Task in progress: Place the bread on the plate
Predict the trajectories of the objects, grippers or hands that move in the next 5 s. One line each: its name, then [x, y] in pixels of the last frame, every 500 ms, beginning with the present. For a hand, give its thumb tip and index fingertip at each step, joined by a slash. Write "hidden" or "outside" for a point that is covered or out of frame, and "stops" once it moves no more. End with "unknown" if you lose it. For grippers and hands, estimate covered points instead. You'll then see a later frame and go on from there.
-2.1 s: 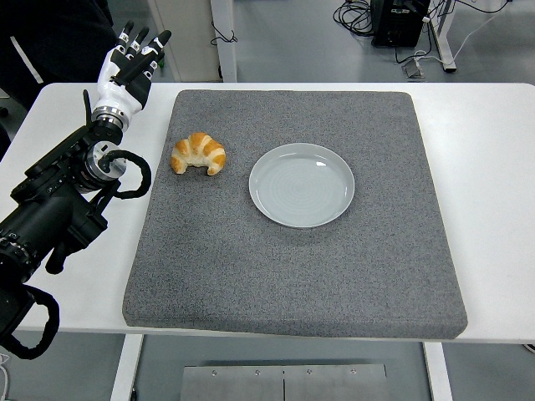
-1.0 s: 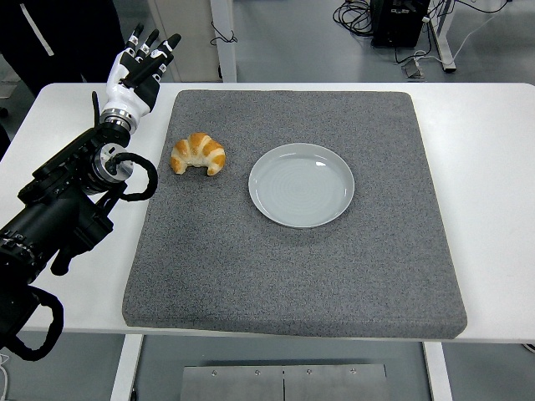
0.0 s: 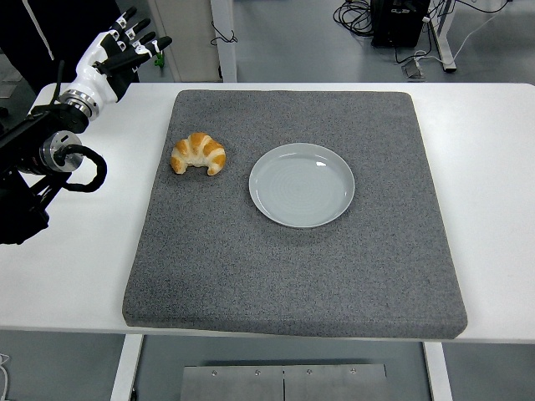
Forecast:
black and white robot hand: [171, 39]/[135, 9] [165, 61]/[133, 8] [176, 110]/[168, 42] [182, 145]/[194, 72] [187, 166]/[205, 96] [191, 170]/[211, 102] [197, 169]/[215, 103] [202, 172]/[220, 107] [201, 171]/[217, 107] [207, 170]/[223, 114] [208, 169]/[226, 126]

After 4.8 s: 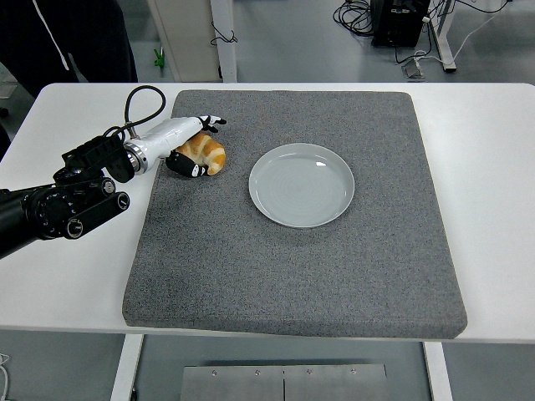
golden croissant: [198, 154] [200, 153] [196, 140] [189, 111] [181, 69] [203, 50] [252, 47] [297, 60] [306, 84] [305, 112] [303, 147]
black and white robot hand: [207, 170]/[226, 122] [209, 169]/[226, 131] [206, 155]/[220, 124] [200, 126]/[212, 99] [193, 86]/[205, 58] [215, 67]/[230, 38] [262, 65]/[283, 35] [305, 80]/[330, 49] [314, 104]/[339, 75] [313, 130]/[338, 104] [309, 161]/[334, 138]

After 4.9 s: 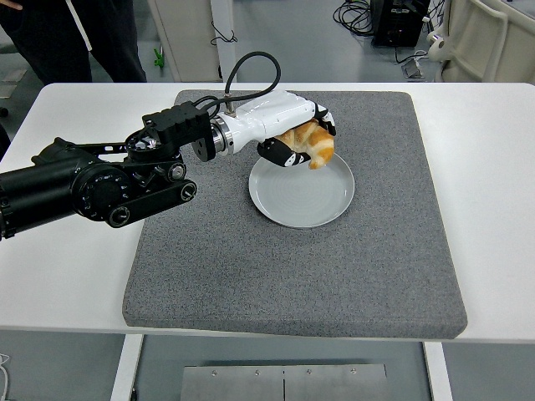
golden croissant: [303, 143] [301, 162] [297, 177] [292, 181] [301, 191] stops
black and white robot hand: [310, 157]/[334, 134] [307, 174]/[330, 152] [302, 188]/[325, 167] [297, 192]/[320, 171] [306, 203]/[331, 179] [305, 210]/[340, 165] [304, 209]/[345, 145] [304, 172]/[332, 99] [294, 111]/[286, 30] [258, 64]/[218, 5] [221, 51]/[174, 21]

